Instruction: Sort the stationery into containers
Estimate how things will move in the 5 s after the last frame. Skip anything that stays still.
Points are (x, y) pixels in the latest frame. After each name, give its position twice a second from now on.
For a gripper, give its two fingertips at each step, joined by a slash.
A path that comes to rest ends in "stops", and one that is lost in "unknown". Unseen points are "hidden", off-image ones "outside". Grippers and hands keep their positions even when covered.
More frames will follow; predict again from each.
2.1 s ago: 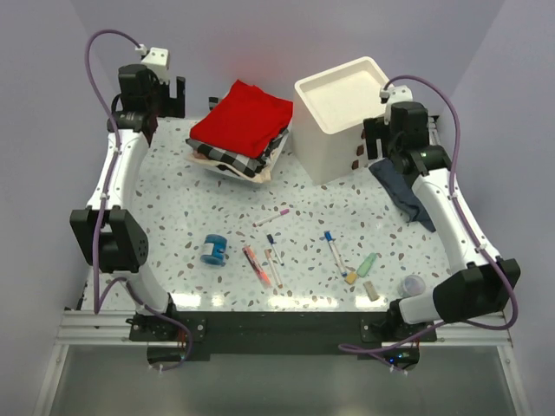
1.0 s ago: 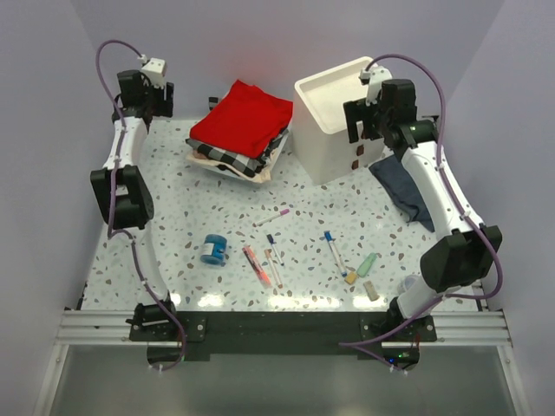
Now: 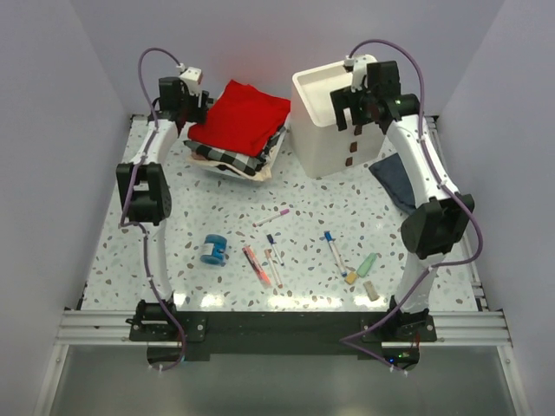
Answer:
white drawer cabinet: (338, 116) (343, 114) (340, 115) (327, 120) (316, 127) (310, 128) stops
white middle drawer: (339, 133) (342, 131) (339, 132) (327, 136) (317, 142) hidden hidden hidden hidden hidden hidden
white bottom drawer: (336, 148) (338, 147) (335, 148) (325, 152) (316, 156) hidden hidden hidden hidden hidden hidden
robot's left gripper: (186, 108)/(206, 113) (159, 101)/(181, 104) (155, 97)/(178, 100) (156, 106)/(179, 109) (158, 106)/(181, 110) (158, 105)/(181, 108) (161, 104)/(187, 108) (204, 98)/(225, 107) (230, 108)/(245, 120) (222, 103)/(239, 118) (217, 107)/(236, 122)
robot's right gripper: (337, 122)/(366, 111) (290, 125)/(315, 109) (301, 112)/(310, 106) (305, 133)/(307, 130) (306, 145)/(307, 141) (308, 150)/(309, 145) (319, 161)/(331, 130) (372, 142)/(393, 149) (358, 154)/(362, 165) (353, 154)/(355, 165) (337, 156)/(338, 165)

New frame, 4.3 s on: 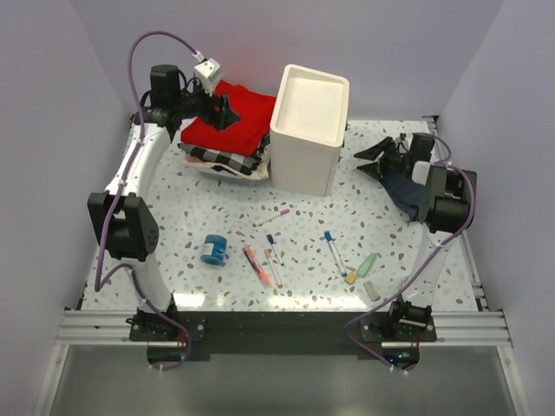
white middle drawer: hidden hidden hidden hidden (312, 146) (323, 145) (341, 144) (351, 144) (351, 144) (351, 144) (343, 143)
white bottom drawer: hidden hidden hidden hidden (310, 159) (319, 159) (333, 160) (341, 160) stops
robot's left gripper: (225, 103)/(240, 117) (219, 106)/(237, 122) (216, 112)/(235, 128) (223, 117)/(241, 136) (221, 117)/(239, 135) (222, 115)/(241, 133) (226, 114)/(243, 131) (313, 71)/(313, 71) (355, 122)/(355, 122) (244, 54)/(244, 54) (231, 76)/(231, 76)
robot's right gripper: (355, 155)/(358, 166) (340, 155)/(341, 166) (337, 155)/(337, 164) (338, 154)/(337, 158) (343, 159)/(343, 159) (362, 156)/(362, 156) (382, 158)/(382, 158) (378, 155)/(378, 155) (381, 147)/(380, 151) (382, 139)/(382, 140) (382, 144)/(382, 144)

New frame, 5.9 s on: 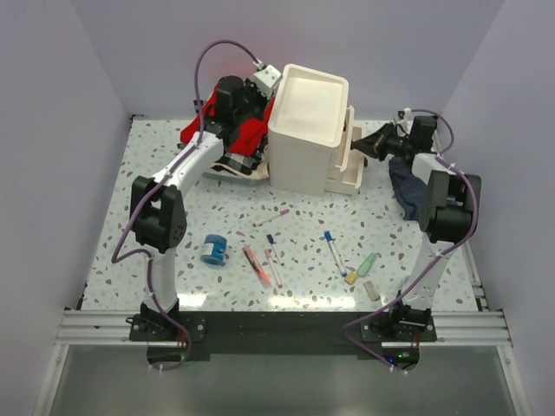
robot's left gripper: (272, 97)/(272, 97) (276, 99)/(276, 99) (269, 100)/(274, 103) (186, 67)/(223, 82) (162, 131)/(200, 144) (162, 133)/(199, 146) (164, 136)/(199, 149) (166, 137)/(200, 150) (170, 137)/(203, 150) (175, 132)/(207, 146) (175, 129)/(208, 143)
robot's right gripper: (352, 145)/(352, 145) (343, 144)/(343, 144) (343, 144)/(343, 146) (351, 168)/(362, 169) (377, 244)/(383, 228) (382, 262)/(377, 245) (374, 264)/(367, 250) (370, 269)/(363, 258) (367, 268)/(363, 262) (361, 232)/(360, 223) (369, 264)/(365, 252)

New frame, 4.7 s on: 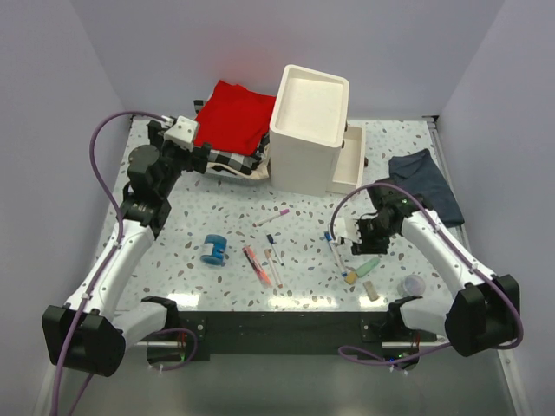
light green highlighter: (368, 267) (368, 267) hidden hidden (361, 171) (359, 164) (350, 162) (342, 166) stops
robot's left gripper: (175, 129)/(207, 143) (175, 129)/(208, 143) (176, 131)/(208, 144) (178, 132)/(210, 145) (191, 122)/(221, 135) (198, 121)/(228, 133) (198, 118)/(227, 131) (187, 118)/(218, 132) (183, 128)/(215, 142) (180, 129)/(213, 144) (181, 133)/(213, 147)
robot's right gripper: (366, 252)/(363, 239) (369, 265)/(365, 254) (370, 274)/(364, 262) (367, 266)/(366, 264) (364, 179)/(365, 177) (357, 160)/(359, 161) (350, 150)/(360, 154) (359, 187)/(373, 183) (352, 237)/(361, 227) (373, 281)/(369, 267) (360, 282)/(352, 268)

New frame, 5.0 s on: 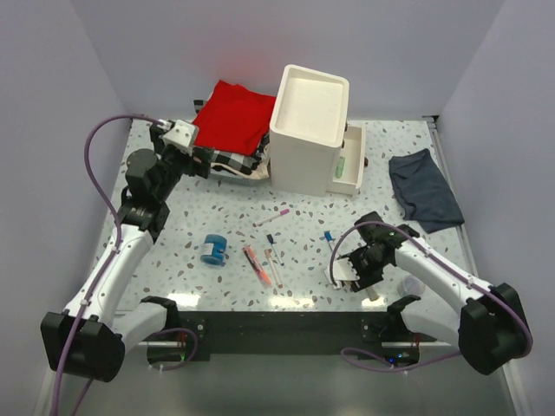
robot's left gripper: (180, 133)/(213, 147) (180, 134)/(212, 148) (180, 134)/(212, 148) (180, 128)/(213, 143) (180, 122)/(213, 136) (180, 120)/(212, 134) (177, 126)/(210, 140) (174, 133)/(208, 147) (169, 133)/(204, 148) stops
robot's right gripper: (361, 282)/(353, 268) (354, 284)/(346, 273) (352, 282)/(347, 277) (348, 217)/(350, 210) (346, 164)/(350, 161) (346, 172)/(358, 165) (372, 239)/(373, 225) (385, 286)/(375, 273) (382, 297)/(371, 286) (378, 302)/(366, 292) (373, 299)/(362, 290)

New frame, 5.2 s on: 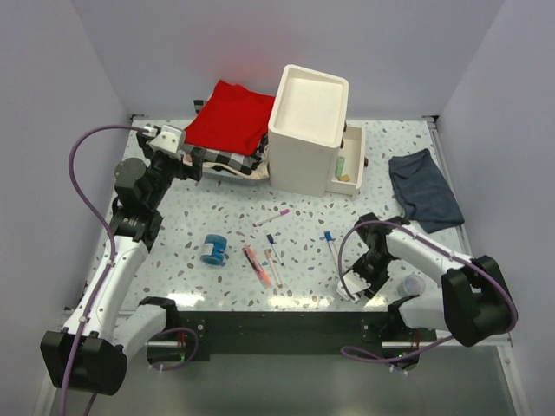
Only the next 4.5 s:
robot's left gripper: (170, 135)/(204, 148) (171, 135)/(204, 148) (171, 134)/(205, 148) (172, 135)/(206, 148) (177, 137)/(209, 149) (178, 126)/(210, 139) (182, 129)/(213, 140) (200, 102)/(225, 114) (245, 106)/(245, 106) (268, 114)/(268, 114)
robot's right gripper: (369, 288)/(358, 279) (368, 279)/(354, 268) (367, 268)/(358, 261) (364, 266)/(363, 265) (353, 212)/(353, 209) (353, 180)/(355, 178) (349, 172)/(358, 168) (387, 164)/(387, 164) (380, 163)/(380, 163) (366, 165)/(366, 165)

